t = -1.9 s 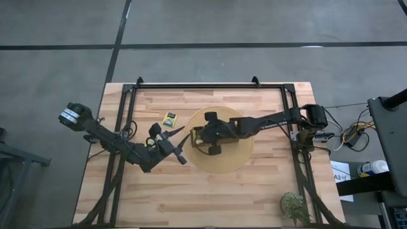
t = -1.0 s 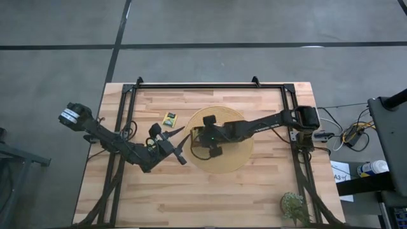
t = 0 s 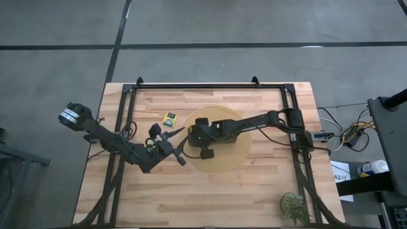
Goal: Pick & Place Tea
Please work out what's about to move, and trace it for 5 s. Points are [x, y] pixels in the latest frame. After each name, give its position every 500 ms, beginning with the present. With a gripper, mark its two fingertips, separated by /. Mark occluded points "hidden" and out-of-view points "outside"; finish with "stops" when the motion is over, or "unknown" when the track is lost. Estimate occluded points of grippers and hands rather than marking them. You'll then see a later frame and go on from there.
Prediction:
robot's left gripper: [183, 127]/[188, 133] [183, 127]/[188, 133] [183, 127]/[188, 133] [183, 127]/[188, 133] [178, 128]/[183, 133] [173, 125]/[179, 130] [172, 124]/[178, 129] [173, 128]/[178, 133] [191, 130]/[194, 136] [191, 127]/[194, 133] [178, 126]/[181, 132]
robot's right gripper: [196, 141]/[196, 140] [195, 141]/[195, 140] [196, 140]/[196, 139] [199, 138]/[199, 137] [207, 133]/[207, 132] [235, 125]/[235, 124] [262, 119]/[262, 118] [272, 118]/[272, 117] [262, 120]/[262, 118] [257, 125]/[257, 124] [258, 119]/[258, 118]

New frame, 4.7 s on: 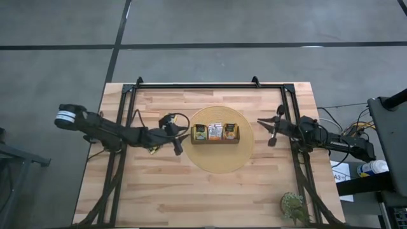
robot's left gripper: [189, 127]/[191, 133] [175, 130]/[178, 135] [163, 138]/[167, 141] [159, 140]/[164, 143] [156, 143]/[160, 146] [153, 144]/[157, 148] [158, 147]/[160, 150] [162, 149]/[162, 149] [169, 155]/[169, 155] [175, 156]/[176, 156] [177, 156]/[182, 159]

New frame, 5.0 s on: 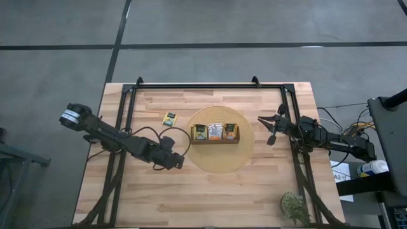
green and yellow tea bag: hidden [165, 149] [165, 149] [165, 149] [165, 149] [166, 150] [166, 153] [172, 158] [182, 164] [190, 168] [188, 166]
robot's left gripper: [177, 156]/[182, 159] [160, 154]/[167, 155] [155, 156]/[162, 157] [158, 156]/[165, 155] [160, 153]/[167, 153] [158, 153]/[165, 152] [161, 152]/[161, 152] [168, 153]/[168, 153] [180, 151]/[180, 151] [187, 153]/[187, 153] [184, 153]/[187, 158]

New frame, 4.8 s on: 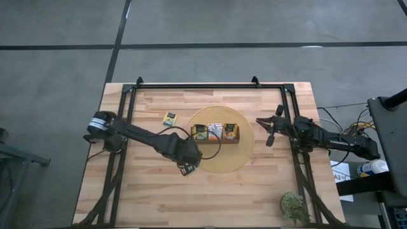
robot's left gripper: [184, 154]/[186, 156] [184, 153]/[189, 161] [183, 160]/[188, 167] [185, 163]/[186, 163] [202, 144]/[202, 144] [205, 134]/[205, 134] [202, 133]/[202, 133] [204, 133]/[204, 134] [207, 129]/[206, 135] [209, 142]/[209, 143] [204, 138]/[204, 138]

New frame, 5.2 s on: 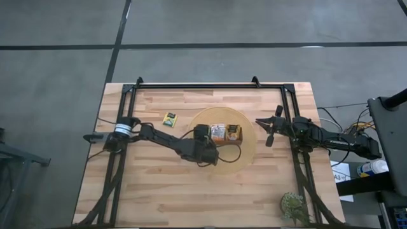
wooden tea box: [218, 135] [221, 140] stops
robot's left gripper: [205, 139]/[205, 139] [211, 142]/[211, 142] [204, 143]/[204, 143] [203, 144]/[203, 144] [207, 137]/[207, 137] [189, 125]/[189, 125] [168, 118]/[169, 120] [163, 117]/[165, 127] [169, 117]/[170, 127] [169, 122]/[170, 129] [170, 123]/[170, 123]

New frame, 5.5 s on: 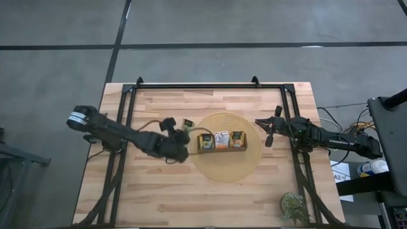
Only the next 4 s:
green and yellow tea bag: [188, 126] [205, 138] [209, 139] [207, 135] [207, 134] [208, 134] stops
robot's left gripper: [186, 130]/[187, 130] [207, 143]/[207, 143] [210, 143]/[210, 143] [208, 140]/[208, 140] [208, 139]/[208, 139] [207, 135]/[210, 140] [210, 137]/[213, 143] [211, 143]/[211, 145] [212, 144]/[212, 144]

